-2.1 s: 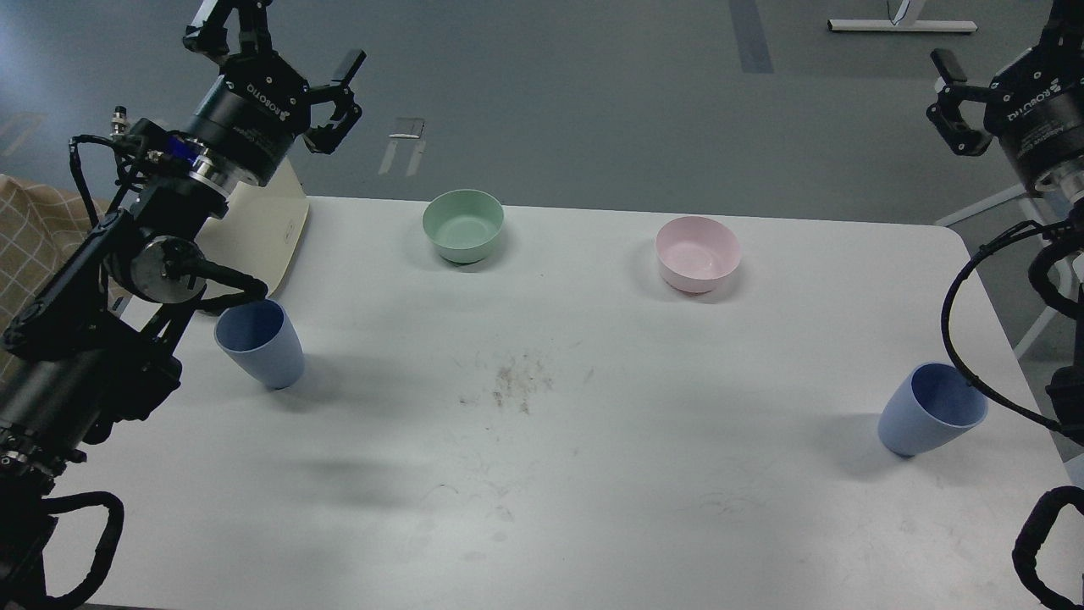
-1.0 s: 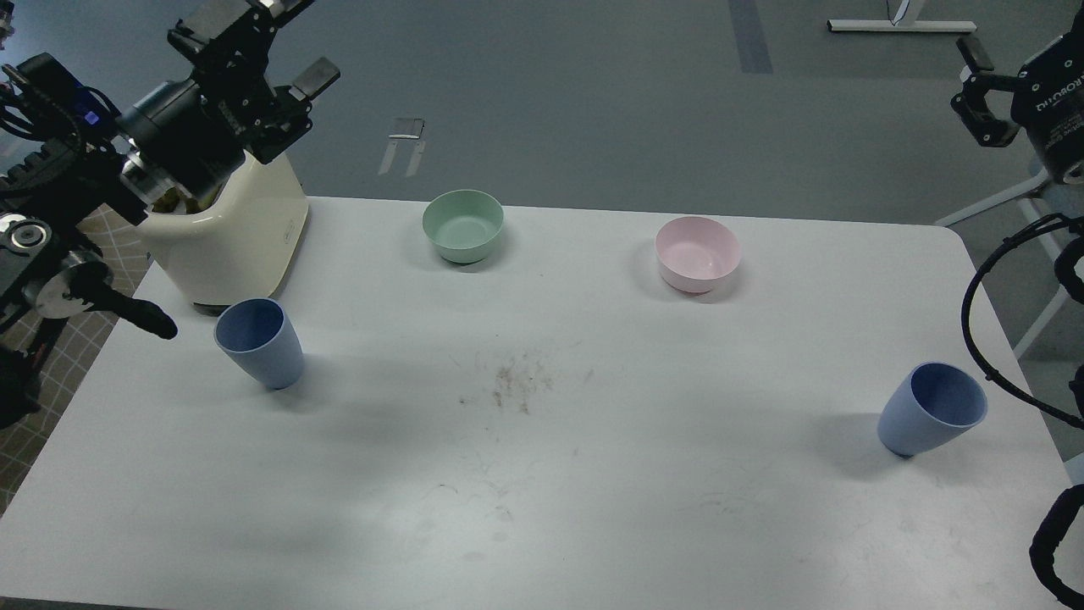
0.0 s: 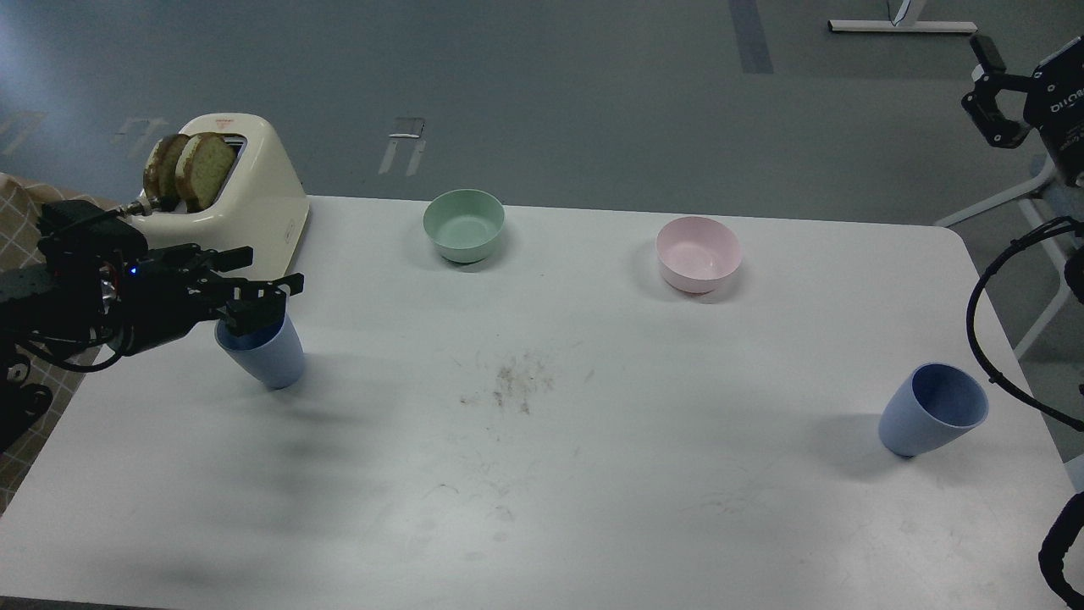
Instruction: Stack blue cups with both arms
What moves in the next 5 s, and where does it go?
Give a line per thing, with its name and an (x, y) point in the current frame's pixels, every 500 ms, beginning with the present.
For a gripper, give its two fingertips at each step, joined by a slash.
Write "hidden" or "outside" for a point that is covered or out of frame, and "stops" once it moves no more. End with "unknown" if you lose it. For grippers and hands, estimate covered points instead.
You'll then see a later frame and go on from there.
blue cup: (261, 344) (261, 344) (261, 344) (263, 336) (320, 279) (507, 281) (562, 352) stops
robot's left gripper: (302, 284)/(255, 259) (253, 293)/(212, 281) (253, 314)/(220, 306) (239, 320)/(239, 320) (264, 243)/(264, 243) (524, 264)/(524, 264) (567, 319)/(567, 319) (557, 318)/(557, 318) (568, 334)/(543, 290) (514, 21)/(492, 64) outside
robot's right gripper: outside/(987, 27) outside/(994, 28) outside/(991, 30) outside/(994, 32) outside/(1025, 40) outside outside outside outside outside outside

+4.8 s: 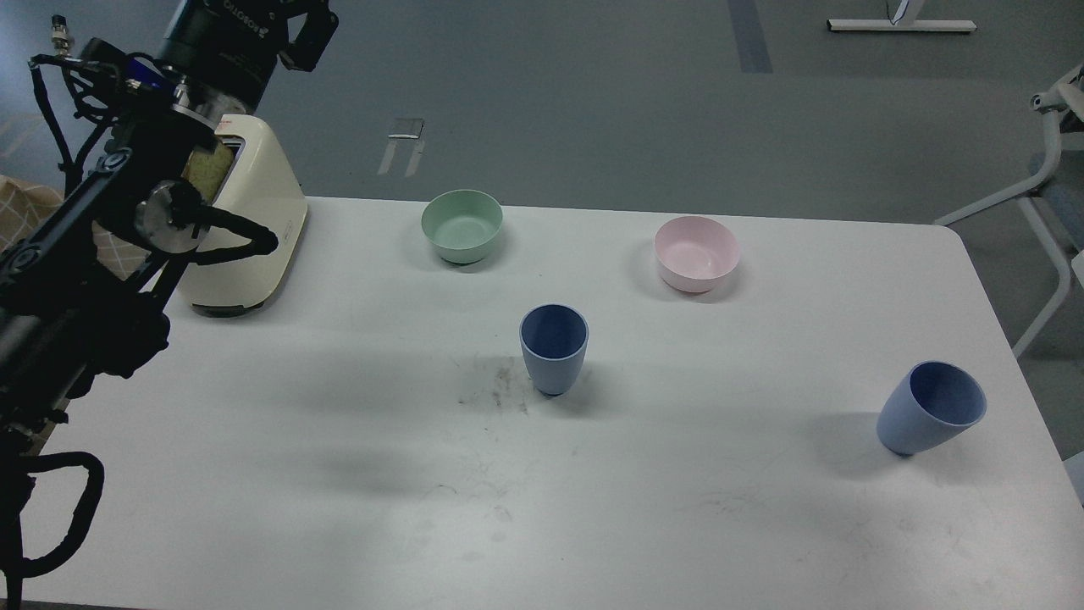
blue cup: (932, 408) (932, 408) (932, 408) (932, 408) (931, 409) (929, 394) (923, 297) (743, 177) (570, 250) (561, 289) (561, 304)
robot's right gripper: outside (983, 141)/(1027, 172) (962, 297)/(1034, 294) (943, 364)/(1010, 358) (938, 390)/(983, 387) (962, 390)/(962, 390) (968, 308)/(968, 308) (813, 111)/(813, 111) (593, 218)/(593, 218) (581, 255)/(581, 255) (576, 276)/(583, 272)

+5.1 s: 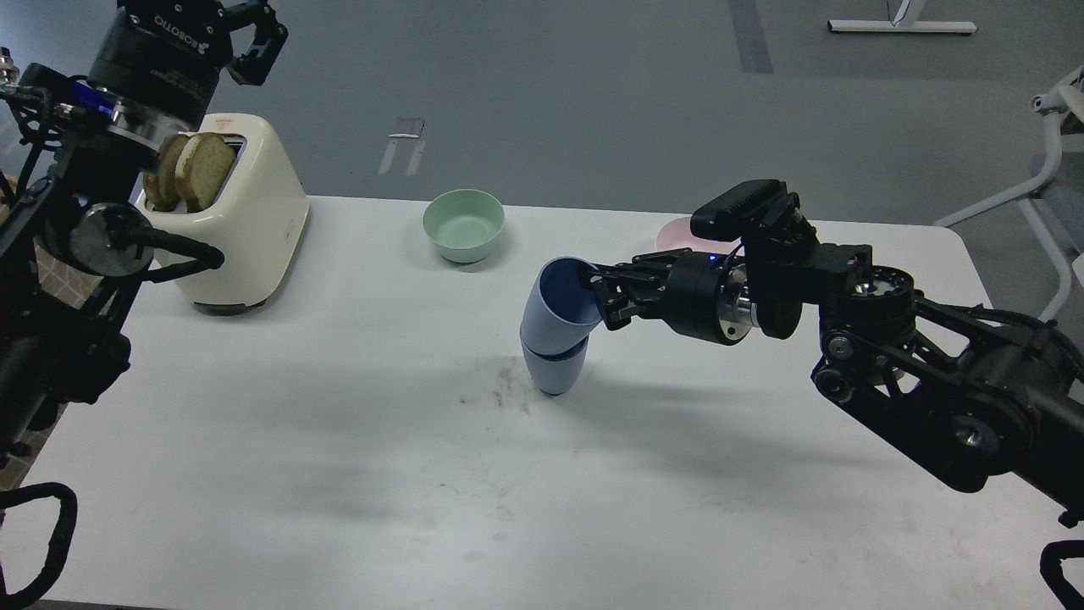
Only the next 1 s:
robot's right gripper: (576, 278)/(584, 274) (566, 284)/(603, 264) (616, 48)/(676, 57)

